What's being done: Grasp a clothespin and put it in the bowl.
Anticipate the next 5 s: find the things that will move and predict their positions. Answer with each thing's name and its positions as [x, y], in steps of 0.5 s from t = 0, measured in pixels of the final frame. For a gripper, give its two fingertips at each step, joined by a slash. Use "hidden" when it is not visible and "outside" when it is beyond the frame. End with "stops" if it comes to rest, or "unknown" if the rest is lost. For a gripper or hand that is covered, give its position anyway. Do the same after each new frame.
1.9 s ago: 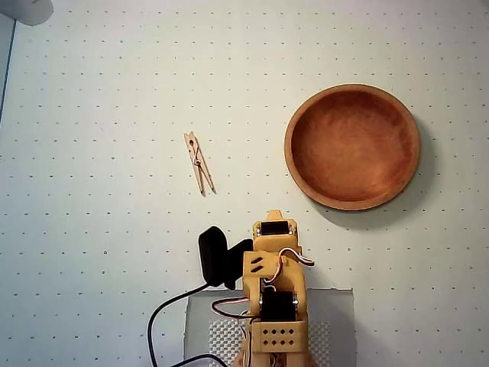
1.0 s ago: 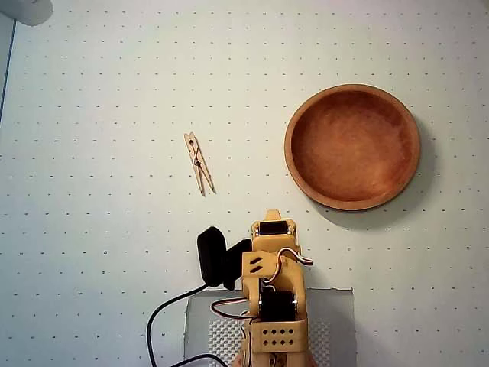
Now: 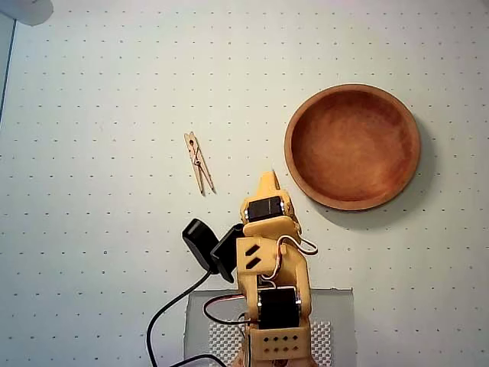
gripper: [269, 171]/[269, 171] [268, 98]/[268, 98] [264, 123]/[264, 123] [265, 140]/[265, 140] [250, 139]/[250, 139] [219, 148]/[219, 148] [199, 158]/[199, 158] [200, 163]/[199, 164] [212, 161]/[177, 173] [228, 133]/[190, 143] [222, 147]/[186, 159]

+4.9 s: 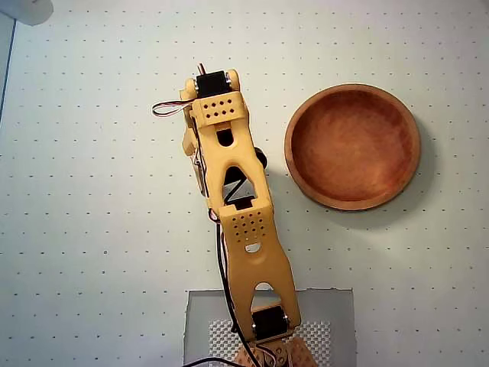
gripper: [226, 143]/[190, 154] [218, 147]/[183, 159] [212, 146]/[177, 160] [216, 153]/[182, 166] [217, 157]/[183, 170] [217, 157]/[194, 166] [217, 156]/[208, 160] [220, 150]/[211, 153] [227, 120]/[217, 122] [260, 147]/[250, 148] [322, 179]/[312, 177]

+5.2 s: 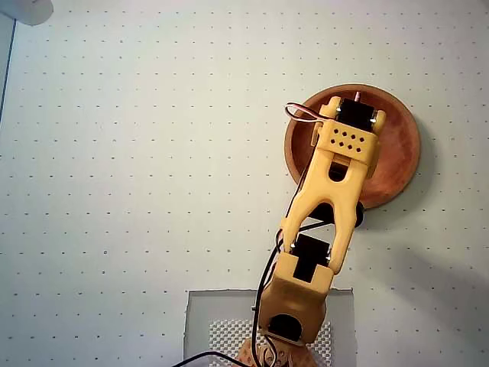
gripper: [340, 185]/[330, 182] [352, 186]/[342, 183] [363, 159]/[353, 157] [361, 160]/[351, 158] [348, 163]/[339, 161] [348, 164]/[336, 161] [348, 164]/[327, 160] [355, 153]/[355, 153] [307, 131]/[307, 131] [251, 118]/[251, 118] [275, 68]/[275, 68]

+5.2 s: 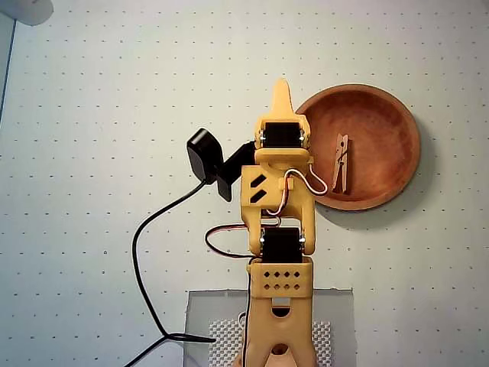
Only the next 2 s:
gripper: [280, 80]/[280, 80] [276, 145]/[276, 145] [276, 166]/[276, 166] [275, 201]/[275, 201] [275, 218]/[275, 218]

